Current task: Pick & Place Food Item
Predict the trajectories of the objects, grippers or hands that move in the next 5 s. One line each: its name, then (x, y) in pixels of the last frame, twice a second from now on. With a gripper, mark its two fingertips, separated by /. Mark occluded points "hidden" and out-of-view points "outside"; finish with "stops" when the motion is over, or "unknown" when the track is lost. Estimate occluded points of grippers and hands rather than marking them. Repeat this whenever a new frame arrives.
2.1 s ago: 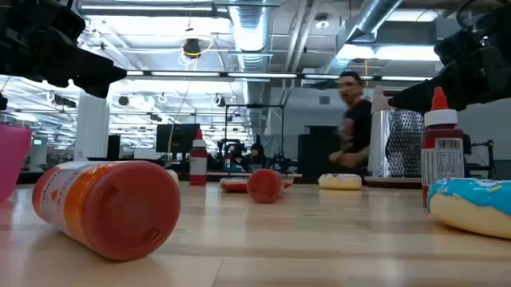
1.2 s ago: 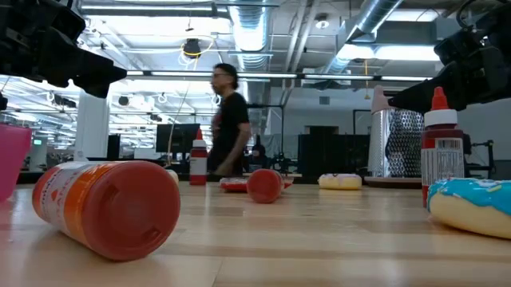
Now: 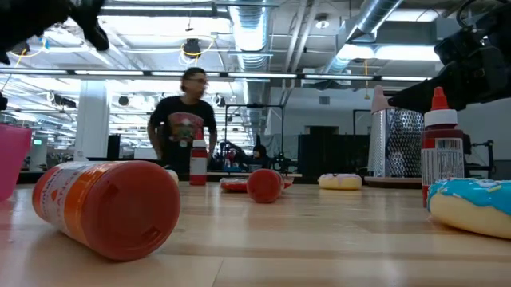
robot's left gripper: outside outside outside outside (125, 42)/(126, 29) (74, 50)/(59, 20) (133, 87)/(122, 64) (146, 123)/(128, 114) (149, 155)/(130, 153) (153, 169)/(137, 170) (146, 178)/(130, 181)
robot's right gripper: (393, 98)/(387, 103) (403, 12)/(393, 32) outside outside outside outside outside outside outside outside outside

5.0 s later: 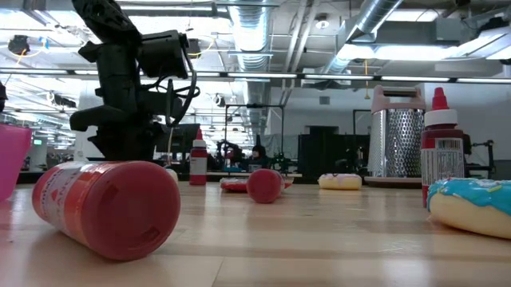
white frosted donut: (150, 179) (151, 179) (152, 179) (149, 171) (141, 150) (142, 128) (134, 115) (130, 131) (126, 141) (123, 143) (121, 147)
robot's left gripper: (146, 178)/(130, 181) (155, 177)/(143, 179) (153, 177)/(144, 179) (153, 175)/(149, 176) (142, 146)/(141, 146) (148, 124)/(155, 122) (140, 113)/(146, 112) (133, 134)/(142, 135) (132, 138)/(141, 139) (128, 141)/(138, 141) (125, 148)/(135, 149)

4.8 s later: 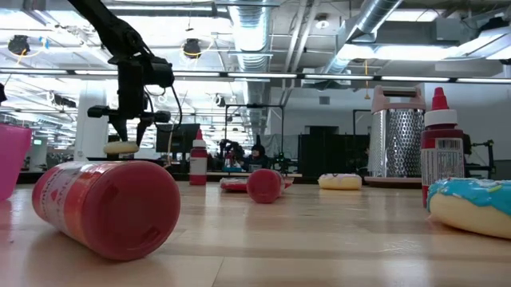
robot's left gripper: (126, 146)/(136, 146) (125, 151)/(135, 152) (124, 154)/(138, 155) (126, 152)/(139, 153) (131, 151)/(144, 152) (127, 152)/(140, 154) (123, 153)/(136, 154) (156, 130)/(168, 128) (162, 60)/(160, 47) (168, 69)/(163, 58) (168, 36)/(165, 27)

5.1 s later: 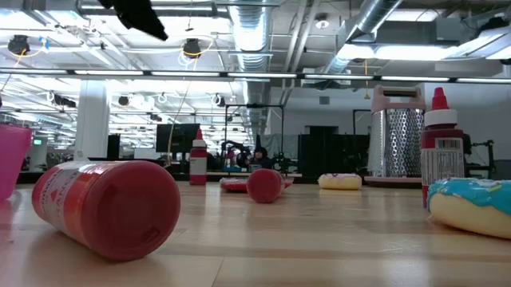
robot's left gripper: (165, 40)/(161, 32) (146, 56)/(141, 51) (135, 60)/(131, 54) (146, 57)/(145, 46) (155, 50)/(154, 40) stops
robot's right gripper: outside (334, 82)/(335, 87) (352, 130)/(356, 133) (344, 137)/(364, 142) (345, 146)/(367, 151) (339, 166)/(361, 170) (339, 165)/(361, 169) (340, 167)/(362, 171) (339, 175)/(362, 179) (338, 175)/(360, 179) (341, 176)/(357, 179)

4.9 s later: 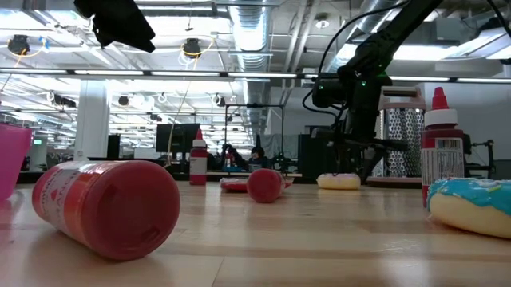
pink frosted donut: (339, 182) (336, 181) (331, 174) (309, 124) (282, 69) (267, 49) (261, 46) (260, 44) (259, 42) (257, 43) (221, 51)
robot's left gripper: (153, 50)/(153, 38) (153, 50)/(153, 38) (153, 50)/(153, 38) (158, 39)/(157, 22) (181, 33)/outside (220, 31)/outside (233, 43)/(246, 7) (246, 46)/(258, 11) (249, 42)/(256, 20) (248, 40)/(253, 25) (236, 46)/(242, 31)
robot's right gripper: (340, 176)/(358, 179) (339, 175)/(350, 178) (337, 173)/(348, 175) (314, 119)/(324, 126) (285, 68)/(294, 79) (270, 55)/(279, 66) (267, 49)/(275, 61) (266, 50)/(274, 62) (266, 50)/(274, 61) (263, 44)/(271, 57) (262, 36)/(275, 57)

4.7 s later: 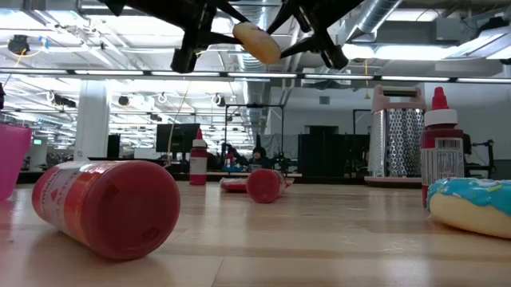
pink frosted donut: (256, 43) (197, 56) (138, 69) (128, 89) (130, 111) (132, 133) (140, 140) (144, 142) (144, 144) (145, 147) (145, 150)
robot's left gripper: (246, 42)/(251, 27) (218, 48)/(224, 34) (135, 64)/(143, 56) (121, 85)/(130, 79) (124, 125)/(128, 117) (132, 132)/(135, 123) (138, 139)/(140, 130) (145, 139)/(148, 131) (142, 140)/(145, 133) (143, 144)/(147, 135) (145, 147)/(153, 131)
robot's right gripper: (263, 43)/(273, 59) (267, 32)/(280, 54) (310, 42)/(329, 62) (337, 40)/(356, 56) (344, 36)/(362, 52) (348, 39)/(365, 54) (350, 41)/(367, 56) (350, 41)/(367, 56) (350, 41)/(367, 56) (347, 38)/(365, 54) (348, 36)/(366, 52)

